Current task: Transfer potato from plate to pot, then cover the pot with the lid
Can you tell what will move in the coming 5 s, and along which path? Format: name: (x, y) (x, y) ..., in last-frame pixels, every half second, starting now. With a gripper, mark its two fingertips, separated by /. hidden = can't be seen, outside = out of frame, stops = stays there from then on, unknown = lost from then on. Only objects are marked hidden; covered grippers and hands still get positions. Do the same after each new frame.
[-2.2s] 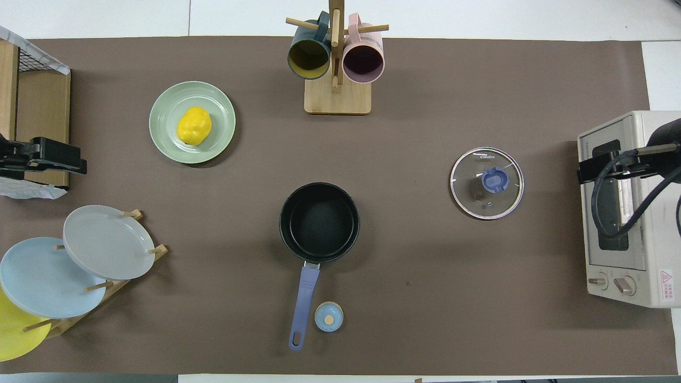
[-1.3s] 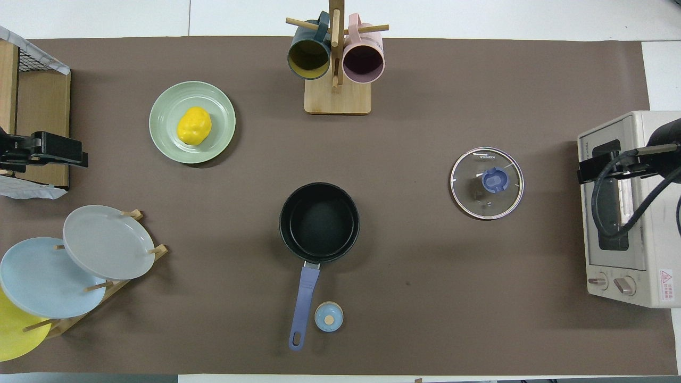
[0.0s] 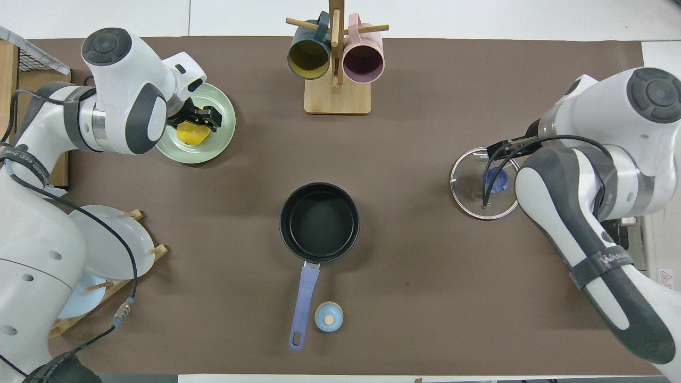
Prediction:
yellow potato: (194, 126) (199, 122) (261, 175) (316, 227) (324, 233) hidden hidden (326, 235) stops
glass lid with blue knob: (486, 183) (486, 183) (486, 183) (486, 183) (486, 183) (492, 175) (487, 168) (456, 170) (367, 189) (322, 212) (319, 215)
robot's left gripper: (213, 126)/(178, 125) (211, 114)/(185, 118) (283, 165)/(253, 175) (326, 214)/(300, 221) (335, 224)/(310, 230) (338, 228)/(314, 234) (344, 226)/(308, 233) (302, 192)/(257, 200) (169, 161)/(116, 166) (107, 162)/(53, 163) (72, 180)/(9, 180)
robot's right gripper: (535, 145)/(494, 153) (514, 164)/(476, 169) (513, 174)/(476, 179) (507, 175)/(480, 179) (506, 174)/(481, 179) (516, 159)/(489, 165) (566, 152)/(532, 160) (476, 156)/(443, 165) (381, 180)/(350, 185) (334, 197)/(303, 201) (334, 200)/(305, 205)

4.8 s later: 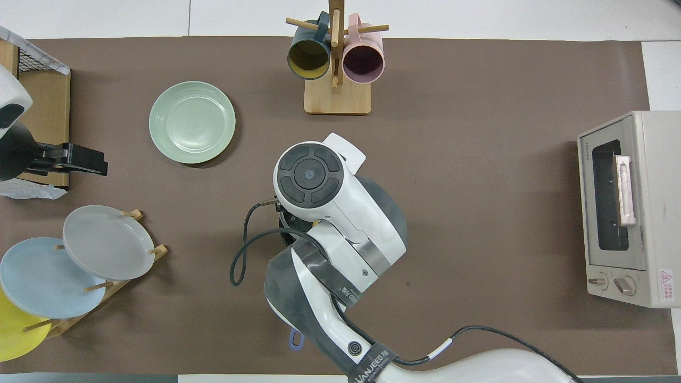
robot's left gripper: (89, 173)/(30, 174) (65, 180)/(2, 181) (73, 175)/(11, 176) (76, 169)/(15, 170) (76, 168)/(15, 169) (75, 168)/(13, 169) (53, 172)/outside (102, 158)/(47, 159) (91, 154)/(34, 156) (77, 170)/(16, 171) (80, 171)/(21, 172)
robot's right gripper: (333, 198)/(304, 203) (336, 202)/(306, 206) (333, 211)/(303, 214) (337, 216)/(307, 218) (334, 214)/(305, 216) (333, 218)/(303, 218) (333, 219)/(303, 219) (340, 218)/(297, 218) (345, 206)/(299, 204) (423, 167)/(372, 167) (542, 147)/(487, 148)

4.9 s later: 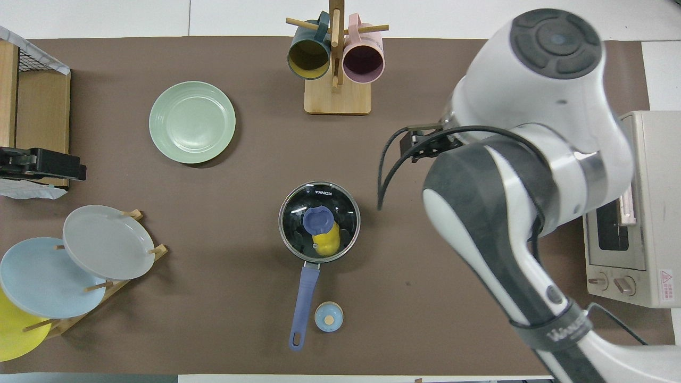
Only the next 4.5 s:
robot's right gripper: (518, 144)/(466, 145) (606, 161)/(545, 163) (626, 171)/(565, 174) (635, 168)/(574, 172) (634, 167)/(573, 171) (643, 162)/(582, 165) (660, 161)/(599, 164) (659, 160)/(599, 166) (649, 166)/(591, 172) (650, 167)/(592, 173)

